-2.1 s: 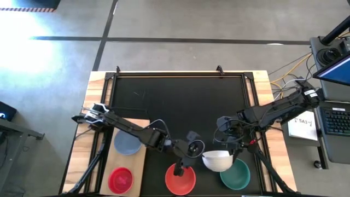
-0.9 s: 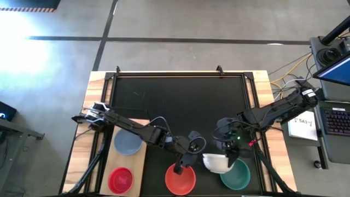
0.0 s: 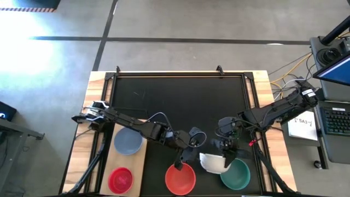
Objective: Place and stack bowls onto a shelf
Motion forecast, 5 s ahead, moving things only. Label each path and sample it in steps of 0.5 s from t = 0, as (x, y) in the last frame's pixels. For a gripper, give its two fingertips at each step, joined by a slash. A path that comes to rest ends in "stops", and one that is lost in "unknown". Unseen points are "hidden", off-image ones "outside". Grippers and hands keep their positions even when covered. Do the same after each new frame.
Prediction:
white bowl: (215, 163) (212, 163) (212, 160) (213, 150) (211, 147) (196, 138) (174, 132) (148, 134) (133, 138) (125, 137) (126, 138)
left gripper: (203, 154)/(196, 162) (203, 159)/(195, 166) (201, 165)/(197, 167) (202, 157)/(199, 159) (201, 154)/(199, 155) (188, 146)/(185, 148) (169, 141)/(167, 143) (145, 143)/(144, 146) (133, 147)/(131, 150) (126, 147)/(125, 149) (130, 146)/(125, 153)
right gripper: (223, 162)/(226, 167) (224, 161)/(226, 167) (223, 160)/(226, 166) (218, 154)/(225, 163) (214, 142)/(224, 148) (220, 124)/(228, 136) (224, 114)/(231, 129) (223, 115)/(230, 130) stops

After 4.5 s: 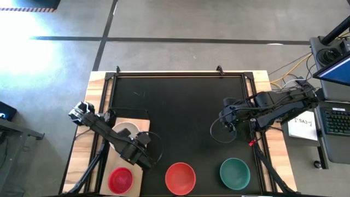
teal bowl: (235, 173) (235, 173) (235, 173) (235, 173) (235, 173) (235, 173) (234, 172) (228, 164) (214, 135) (196, 104) (184, 101)
left gripper: (126, 147)/(125, 149) (130, 146)/(125, 153) (136, 145)/(127, 156) (148, 145)/(137, 159) (158, 146)/(146, 161) (159, 145)/(147, 161) (160, 143)/(148, 159) (165, 137)/(156, 154) (174, 123)/(171, 137) (172, 110)/(179, 118) (168, 103)/(178, 109)
right gripper: (223, 117)/(230, 132) (223, 117)/(230, 132) (224, 124)/(232, 139) (227, 142)/(237, 156) (229, 154)/(240, 167) (229, 158)/(238, 171) (229, 161)/(234, 169) (225, 155)/(227, 160) (214, 129)/(216, 133) (202, 99)/(203, 103) (193, 94)/(195, 99)

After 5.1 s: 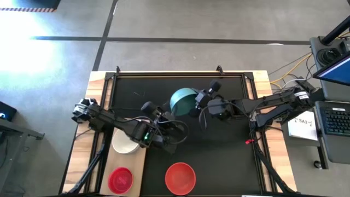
teal bowl: (183, 101) (182, 103) (181, 104) (182, 105) (181, 104) (177, 96) (175, 107) (156, 131) (140, 133) (132, 138) (128, 138)
left gripper: (168, 102)/(178, 107) (170, 97)/(180, 107) (172, 93)/(181, 106) (175, 93)/(180, 102) (178, 93)/(179, 99) (175, 94)/(178, 98) (167, 105)/(170, 110) (148, 129)/(152, 134) (130, 131)/(136, 134) (123, 136)/(128, 138) (120, 136)/(125, 138)
right gripper: (192, 94)/(194, 99) (191, 95)/(193, 99) (190, 96)/(192, 101) (191, 96)/(193, 106) (194, 97)/(196, 110) (207, 99)/(209, 114) (214, 101)/(215, 116) (214, 108)/(218, 122) (205, 125)/(216, 134) (204, 134)/(217, 140) (203, 137)/(216, 142)

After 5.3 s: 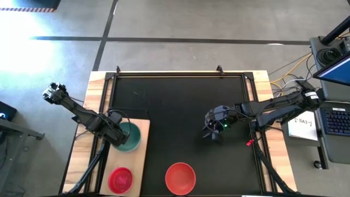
left gripper: (118, 136)/(123, 138) (116, 137)/(121, 138) (112, 136)/(117, 138) (113, 137)/(120, 137) (112, 141)/(124, 134) (120, 149)/(134, 137) (139, 159)/(152, 145) (146, 171)/(158, 156) (147, 177)/(160, 163) (145, 179)/(159, 165) (144, 179)/(159, 165)
right gripper: (202, 137)/(216, 142) (202, 137)/(216, 142) (202, 137)/(216, 142) (202, 137)/(216, 142) (202, 137)/(216, 142) (204, 140)/(217, 146) (204, 144)/(216, 154) (200, 152)/(211, 165) (192, 164)/(201, 177) (189, 171)/(195, 176) (192, 172)/(196, 174)

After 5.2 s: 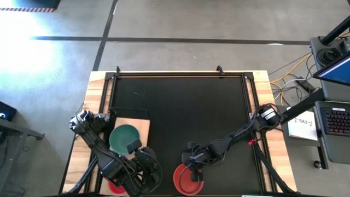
orange-red bowl: (188, 179) (188, 167) (181, 125) (182, 107) (184, 102) (184, 103) (181, 109) (175, 116) (169, 122) (156, 129) (134, 137)
left gripper: (144, 179)/(159, 165) (145, 178)/(159, 164) (168, 138)/(162, 131) (173, 117)/(168, 107) (178, 107)/(175, 95) (182, 109)/(180, 102) (178, 115)/(180, 118) (171, 120)/(174, 123) (164, 125)/(167, 129) (149, 132)/(153, 134) (122, 140)/(127, 141)
right gripper: (194, 172)/(197, 173) (193, 161)/(196, 163) (188, 119)/(190, 123) (190, 102)/(192, 105) (190, 97)/(192, 100) (190, 96)/(192, 101) (190, 97)/(194, 106) (198, 99)/(204, 109) (206, 101)/(215, 112) (212, 105)/(223, 117) (217, 113)/(228, 126)

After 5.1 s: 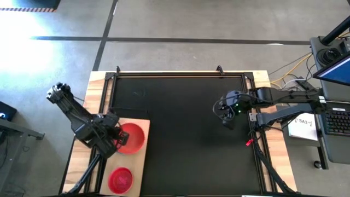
left gripper: (117, 142)/(122, 142) (115, 142)/(120, 142) (113, 145)/(120, 143) (114, 147)/(123, 143) (113, 147)/(123, 142) (114, 146)/(126, 139) (116, 135)/(127, 130) (119, 125)/(128, 121) (122, 115)/(130, 113) (122, 111)/(130, 112) (122, 110)/(130, 112)
right gripper: (218, 115)/(229, 127) (218, 129)/(231, 136) (218, 121)/(227, 132) (219, 103)/(220, 119) (219, 100)/(217, 114) (213, 101)/(209, 109) (212, 103)/(209, 111) (211, 105)/(209, 113) (211, 107)/(209, 114) (216, 103)/(214, 110) (229, 94)/(229, 102)

